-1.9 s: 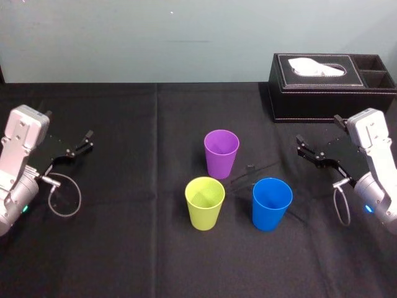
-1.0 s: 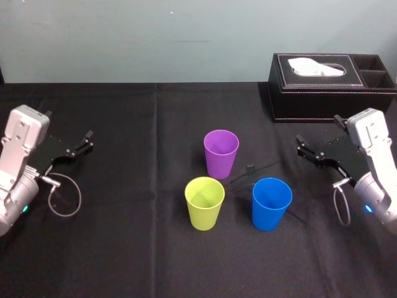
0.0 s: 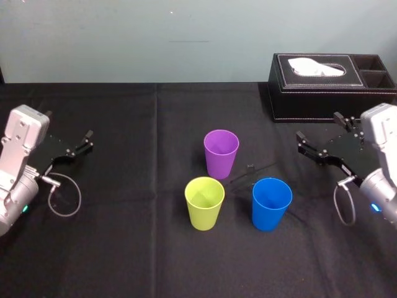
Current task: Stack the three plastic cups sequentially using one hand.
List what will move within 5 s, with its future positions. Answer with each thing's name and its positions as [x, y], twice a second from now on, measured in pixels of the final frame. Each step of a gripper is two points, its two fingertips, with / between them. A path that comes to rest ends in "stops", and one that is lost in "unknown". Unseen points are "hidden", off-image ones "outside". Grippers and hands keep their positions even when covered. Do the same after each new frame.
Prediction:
blue plastic cup: [271, 204] [271, 204] [271, 204] [271, 204] [271, 204] [271, 204] [271, 204] [270, 202] [269, 199] [266, 191] [255, 165]
robot's right gripper: [298, 133]/[333, 116] [306, 146]/[337, 127] [304, 188]/[329, 161] [291, 221]/[313, 191] [279, 225]/[299, 195] [266, 221]/[286, 192] [256, 216]/[275, 187] [258, 213]/[274, 189] [259, 211]/[273, 190] [262, 198]/[278, 178] [259, 157]/[278, 137]

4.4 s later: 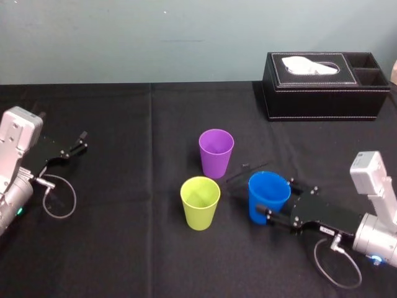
blue plastic cup: [268, 197] [257, 170] [246, 143] [235, 117] [229, 123] [223, 130] [223, 132] [221, 150] stops
robot's right gripper: [260, 207]/[275, 186] [262, 164]/[281, 145] [241, 137]/[260, 118] [221, 122]/[240, 104] [213, 128]/[232, 110] [211, 135]/[228, 118] [211, 137]/[228, 120] [208, 140]/[232, 117] [209, 140]/[233, 117] [226, 151]/[250, 124] [232, 192]/[253, 163]

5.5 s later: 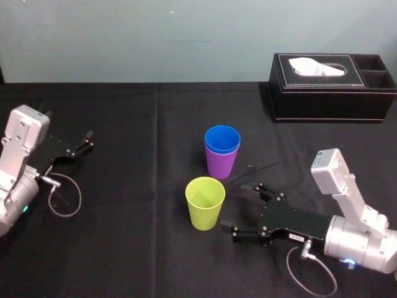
lime green plastic cup: [205, 202] [205, 202] [205, 202] [205, 202] [205, 202] [205, 202] [206, 200] [216, 180] [228, 148] [232, 125] [229, 114]
robot's right gripper: [220, 223]/[239, 191] [210, 225]/[228, 193] [198, 223]/[217, 192] [192, 216]/[211, 186] [193, 214]/[209, 188] [195, 212]/[208, 190] [195, 212]/[208, 190] [204, 194]/[219, 171] [219, 159]/[237, 137] [225, 129]/[244, 108] [220, 122]/[239, 103]

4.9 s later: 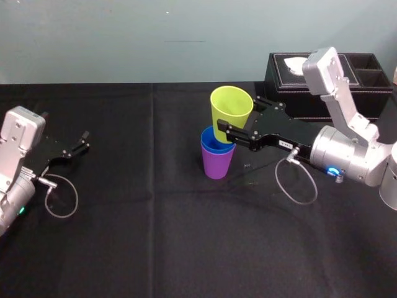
lime green plastic cup: [230, 114] [226, 115] [223, 118] [223, 123] [223, 124] [222, 136] [221, 145] stops
robot's right gripper: [221, 122]/[240, 103] [215, 120]/[233, 103] [213, 126]/[230, 108] [211, 131]/[228, 114] [211, 131]/[228, 114] [210, 132]/[230, 113] [209, 135]/[232, 111] [209, 135]/[233, 111] [234, 127]/[261, 105] [268, 130]/[298, 111] [285, 145]/[315, 129]

